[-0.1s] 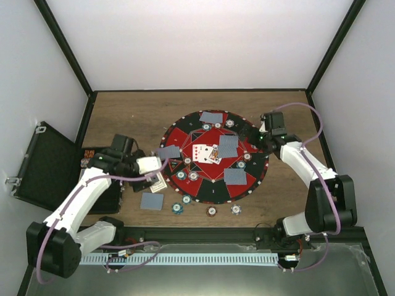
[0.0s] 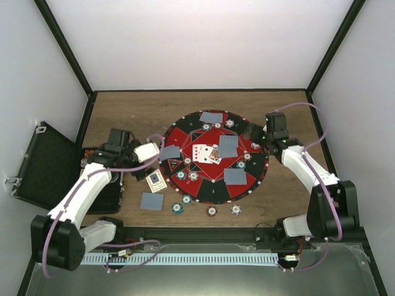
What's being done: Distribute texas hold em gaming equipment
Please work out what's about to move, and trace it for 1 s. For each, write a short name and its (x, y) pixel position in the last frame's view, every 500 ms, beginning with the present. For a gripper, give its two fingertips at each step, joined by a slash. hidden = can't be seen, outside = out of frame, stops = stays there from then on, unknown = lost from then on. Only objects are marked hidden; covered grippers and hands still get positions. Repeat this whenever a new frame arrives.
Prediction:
robot's left gripper: (144, 149)/(154, 170) (126, 137)/(147, 143) (117, 146)/(139, 148)
robot's right gripper: (246, 130)/(266, 138) (268, 136)/(289, 145) (266, 138)/(288, 142)

